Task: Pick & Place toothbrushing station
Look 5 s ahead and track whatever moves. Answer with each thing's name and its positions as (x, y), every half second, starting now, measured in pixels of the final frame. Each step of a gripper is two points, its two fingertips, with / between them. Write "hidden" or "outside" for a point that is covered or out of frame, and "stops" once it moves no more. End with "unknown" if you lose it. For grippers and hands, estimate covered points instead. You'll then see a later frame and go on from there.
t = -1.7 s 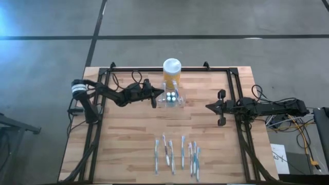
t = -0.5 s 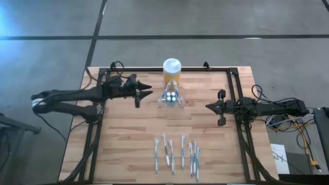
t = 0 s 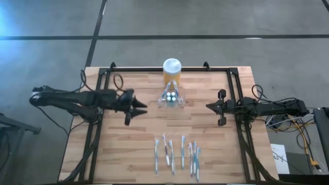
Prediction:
light blue toothbrush: (156, 157) (156, 157) (156, 157) (156, 157) (156, 157) (156, 157) (156, 157) (155, 156) (155, 155) (151, 153) (146, 150)
robot's left gripper: (147, 106)/(147, 110) (150, 128)/(150, 132) (156, 143)/(156, 143) (158, 147)/(158, 147) (159, 147)/(159, 148) (163, 148)/(163, 148) (159, 153)/(163, 157) (155, 152)/(161, 158) (151, 149)/(158, 154) (151, 149)/(155, 152) (152, 147)/(153, 147)
robot's right gripper: (206, 106)/(206, 106) (206, 105)/(206, 105) (210, 102)/(210, 102) (214, 99)/(214, 99) (214, 99)/(214, 99) (212, 101)/(212, 100) stops

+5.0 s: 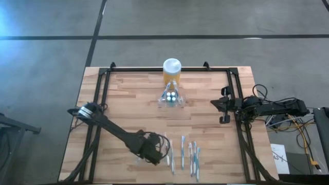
light blue toothbrush: (146, 150) (140, 142) (138, 131) (137, 120) (139, 104) (151, 90) (158, 90) stops
robot's left gripper: (152, 147)/(153, 147) (146, 133)/(146, 133) (141, 133)/(141, 133) (135, 126)/(135, 126) (140, 103)/(140, 103) (152, 86)/(152, 86) (159, 87)/(159, 87) (160, 88)/(160, 88) (159, 89)/(159, 89) (158, 87)/(159, 88) (155, 87)/(158, 91)

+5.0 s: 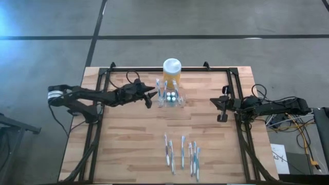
robot's left gripper: (155, 87)/(158, 91) (148, 93)/(149, 97) (139, 104)/(139, 105) (136, 108)/(136, 108) stops
robot's right gripper: (210, 99)/(210, 99) (210, 99)/(210, 99) (210, 99)/(210, 99) (210, 98)/(210, 98) (211, 97)/(211, 97) (211, 97)/(211, 97) (205, 102)/(205, 102) (204, 108)/(204, 108) (207, 124)/(207, 123) (204, 144)/(204, 144) (198, 156)/(201, 153)

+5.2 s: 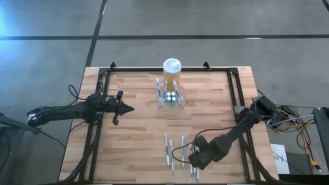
teal and white toothbrush: (198, 164) (198, 164) (199, 164) (200, 164) (200, 164) (206, 162) (206, 163) (207, 163) (206, 163) (197, 153) (191, 143)
robot's right gripper: (197, 157)/(202, 154) (195, 161)/(201, 158) (197, 160)/(201, 158) (199, 159)/(202, 157) (200, 157)/(203, 155) (205, 155)/(207, 153) (203, 160)/(208, 155) (203, 161)/(208, 156) (203, 158)/(204, 156) (197, 149)/(198, 149) (186, 142)/(186, 142)

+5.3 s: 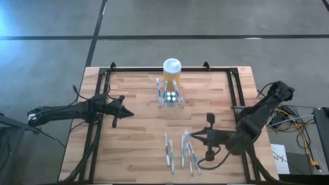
teal and white toothbrush: (190, 137) (204, 127) (210, 125) (211, 118) (201, 105) (190, 97) (183, 95) (179, 94) (176, 95) stops
robot's right gripper: (190, 134)/(190, 134) (203, 129)/(203, 129) (212, 124)/(212, 123) (213, 122)/(213, 122) (205, 103)/(205, 103) (183, 92)/(183, 92) (178, 90)/(178, 90) (180, 91)/(180, 91) (178, 93)/(178, 93) (178, 94)/(178, 94) (179, 94)/(181, 92)

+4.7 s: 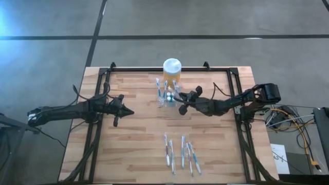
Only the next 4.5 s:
robot's right gripper: (179, 94)/(179, 93) (182, 92)/(185, 89) (202, 104)/(203, 101) (203, 126)/(204, 125) (195, 144)/(196, 142) (193, 153)/(197, 148) (195, 159)/(200, 153) (193, 157)/(197, 152) (194, 158)/(198, 153) (198, 157)/(199, 154)

